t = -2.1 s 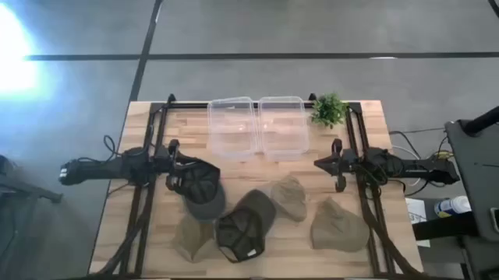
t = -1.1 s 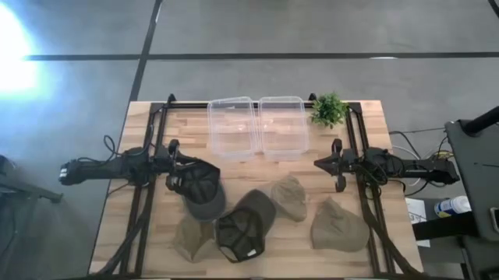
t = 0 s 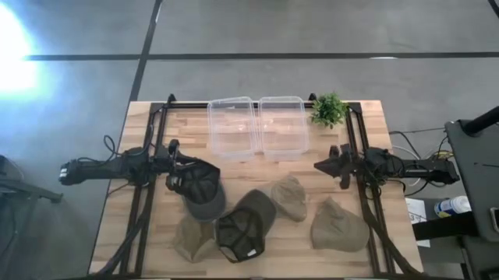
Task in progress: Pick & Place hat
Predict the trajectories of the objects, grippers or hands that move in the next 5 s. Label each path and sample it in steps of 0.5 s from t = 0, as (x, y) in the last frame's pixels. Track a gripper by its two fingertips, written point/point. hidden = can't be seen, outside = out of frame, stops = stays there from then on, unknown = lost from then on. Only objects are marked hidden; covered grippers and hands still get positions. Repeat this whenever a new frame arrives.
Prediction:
black baseball cap: (245, 226) (245, 226) (245, 226) (245, 226) (245, 225) (244, 225) (244, 224) (259, 190) (273, 155) (283, 128) (275, 132)
robot's right gripper: (314, 166)/(314, 165) (315, 163)/(315, 163) (317, 145)/(317, 145) (303, 175)/(303, 175) (277, 209)/(280, 209) (269, 218)/(276, 219) (266, 212)/(267, 213) (268, 186)/(268, 186) (310, 118)/(310, 118) (297, 132)/(297, 132) (279, 141)/(286, 139)

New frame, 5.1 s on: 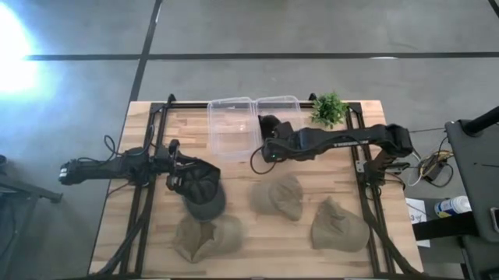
khaki baseball cap: (278, 197) (278, 197) (278, 197) (278, 198) (272, 198) (269, 198) (269, 198) (267, 199) (267, 200) (266, 198) (264, 196)
robot's left gripper: (199, 162)/(199, 167) (199, 162)/(199, 167) (199, 162)/(199, 166) (197, 156)/(195, 155) (198, 160)/(196, 160) (221, 183)/(221, 184) (242, 191)/(244, 192) (240, 194)/(243, 195) (248, 195)/(251, 196) (253, 193)/(255, 194) (251, 190)/(251, 190)
robot's right gripper: (276, 142)/(284, 138) (281, 170)/(286, 163) (279, 195)/(284, 190) (282, 198)/(288, 194) (275, 199)/(281, 196) (275, 196)/(281, 194) (275, 198)/(280, 195) (273, 201)/(279, 198) (269, 203)/(275, 200) (264, 203)/(269, 200) (270, 204)/(275, 199)

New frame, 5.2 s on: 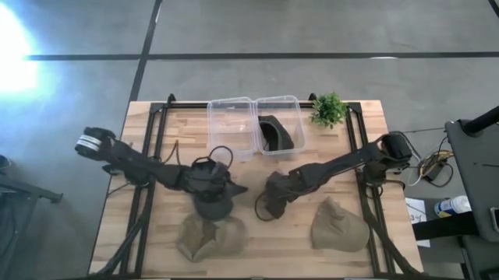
khaki baseball cap: (263, 194) (245, 155) (218, 118) (232, 132) stops
khaki baseball cap: (211, 237) (211, 237) (211, 237) (211, 237) (211, 237) (211, 237) (208, 238) (205, 239) (206, 241) (215, 240) (230, 236)
robot's left gripper: (248, 188)/(248, 188) (224, 153)/(224, 153) (207, 129)/(208, 129) (225, 128)/(225, 128) (224, 134)/(229, 137) (213, 185)/(214, 192) (195, 229)/(197, 235) (200, 230)/(202, 236) (208, 235)/(210, 240) (214, 231)/(216, 236) (212, 229)/(212, 233)
robot's right gripper: (274, 203)/(278, 198) (293, 180)/(299, 175) (301, 182)/(308, 179) (293, 180)/(300, 177) (271, 193)/(276, 189) (258, 227)/(261, 224) (241, 237)/(245, 236) (233, 234)/(238, 233) (218, 224)/(223, 223) (220, 228)/(224, 226) (239, 232)/(239, 232)

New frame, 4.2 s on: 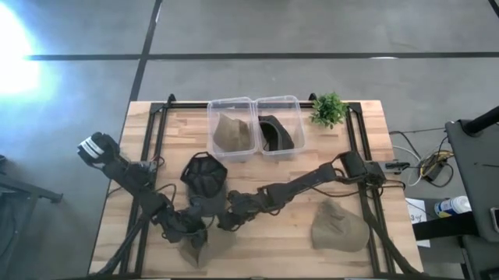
khaki baseball cap: (207, 242) (221, 238) (236, 235) (249, 234) (252, 240) (252, 240) (250, 238) (248, 236) (247, 226) (238, 172) (234, 141)
robot's left gripper: (211, 233)/(213, 237) (214, 231)/(216, 236) (210, 223)/(210, 227) (224, 215)/(222, 222) (241, 226)/(238, 234) (247, 224)/(245, 232) (250, 215)/(249, 223) (248, 222)/(247, 228) (244, 222)/(244, 222) (235, 170)/(235, 170) (216, 120)/(216, 120)
robot's right gripper: (217, 226)/(222, 224) (226, 228)/(228, 226) (250, 232)/(250, 232) (261, 236)/(260, 235) (261, 237)/(260, 236) (261, 236)/(261, 236) (259, 235)/(259, 235) (258, 231)/(257, 231) (263, 223)/(261, 216) (284, 167)/(290, 157) (282, 166)/(288, 156)

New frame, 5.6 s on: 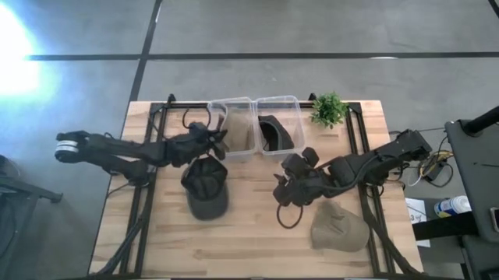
khaki baseball cap: (338, 227) (338, 227) (338, 227) (339, 227) (335, 232) (299, 224) (260, 190) (255, 186) (248, 189) (245, 193) (245, 198)
robot's left gripper: (227, 128)/(227, 128) (225, 137)/(225, 138) (228, 141)/(232, 145) (224, 166)/(221, 172) (235, 196)/(235, 202) (233, 211)/(234, 218) (237, 201)/(239, 207) (241, 208)/(244, 214) (234, 224)/(238, 229) (224, 227)/(229, 230) (224, 232)/(229, 235)
robot's right gripper: (275, 174)/(282, 166) (275, 171)/(282, 162) (285, 182)/(291, 174) (325, 209)/(332, 201) (337, 233)/(344, 226) (281, 233)/(288, 232) (263, 194)/(267, 191) (268, 191)/(274, 185) (253, 209)/(259, 205) (245, 204)/(252, 200) (240, 221)/(247, 219)

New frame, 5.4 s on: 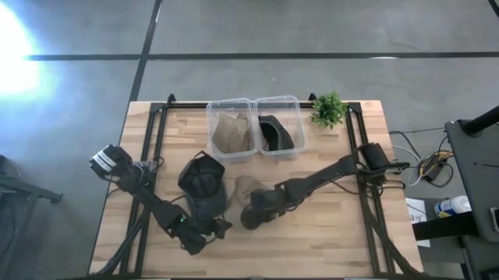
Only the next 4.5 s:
black baseball cap: (203, 185) (200, 183) (197, 182) (197, 182) (196, 182) (194, 185) (192, 187) (190, 190) (186, 194) (186, 194)
khaki baseball cap: (233, 134) (233, 134) (233, 134) (233, 134) (232, 134) (227, 136) (221, 138) (218, 139) (224, 133) (224, 132)
khaki baseball cap: (245, 202) (245, 205) (245, 208) (243, 205) (242, 182) (233, 168) (223, 153) (217, 140) (224, 135) (223, 133)
clear plastic bin: (232, 130) (232, 130) (232, 130) (232, 130) (231, 130) (225, 132) (220, 134) (217, 135) (223, 129) (223, 129)
robot's left gripper: (227, 224)/(233, 225) (227, 217)/(232, 217) (227, 213)/(232, 214) (230, 211)/(231, 212) (222, 181)/(222, 181) (220, 125)/(220, 125) (221, 119)/(221, 119) (219, 134)/(219, 134) (228, 128)/(229, 129) (215, 119)/(222, 122)
robot's right gripper: (249, 226)/(256, 224) (239, 231)/(244, 227) (242, 223)/(249, 219) (242, 219)/(248, 214) (268, 171)/(276, 166) (282, 160)/(290, 156) (284, 163)/(293, 160) (287, 165)/(295, 162) stops

